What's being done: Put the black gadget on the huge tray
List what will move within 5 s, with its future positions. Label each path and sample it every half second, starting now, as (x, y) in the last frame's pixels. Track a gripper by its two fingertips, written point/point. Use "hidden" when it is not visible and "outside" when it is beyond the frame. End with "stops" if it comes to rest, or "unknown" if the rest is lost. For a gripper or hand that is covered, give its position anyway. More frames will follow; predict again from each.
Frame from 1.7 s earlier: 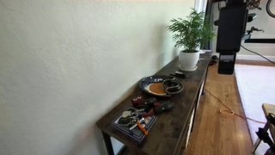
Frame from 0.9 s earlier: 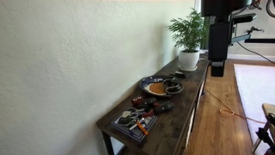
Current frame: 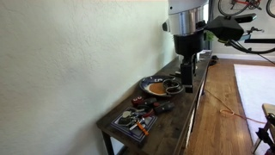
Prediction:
black gadget: (164, 108) (164, 108) (164, 108) (164, 108) (164, 108) (164, 108) (164, 108) (164, 108) (164, 108) (162, 110) (160, 112)
gripper: (192, 76)/(189, 91) (191, 76)/(188, 92) (181, 85)/(179, 101) (166, 91)/(164, 105) (166, 92)/(164, 106) (168, 94)/(168, 108) (167, 99)/(169, 113) (167, 101)/(169, 115) (168, 103)/(171, 116) (167, 105)/(168, 112) (165, 108)/(169, 120)

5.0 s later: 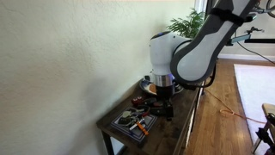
gripper: (165, 108)/(169, 120) (162, 108)/(166, 122) (164, 107)/(169, 120) (166, 110)/(169, 119) (167, 111)/(169, 117) (168, 106)/(170, 111) (171, 100)/(172, 106) (173, 111)/(175, 117) (171, 106)/(174, 115) (168, 98)/(171, 111) (165, 100)/(168, 113)

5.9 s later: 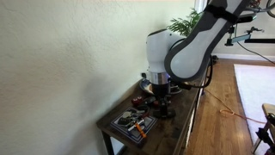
black gadget: (164, 113) (164, 113) (163, 110) (164, 95) (165, 81) (164, 76) (161, 77) (156, 80) (153, 84) (154, 87) (155, 89)
gripper: (161, 107)/(163, 119) (163, 112)/(164, 117) (162, 109)/(163, 115) (161, 95)/(161, 101) (164, 78)/(164, 83) (165, 74)/(164, 79) (161, 76)/(161, 80) (156, 79)/(156, 83) (153, 83)/(152, 87) (153, 84)/(152, 90) (151, 77)/(149, 87)

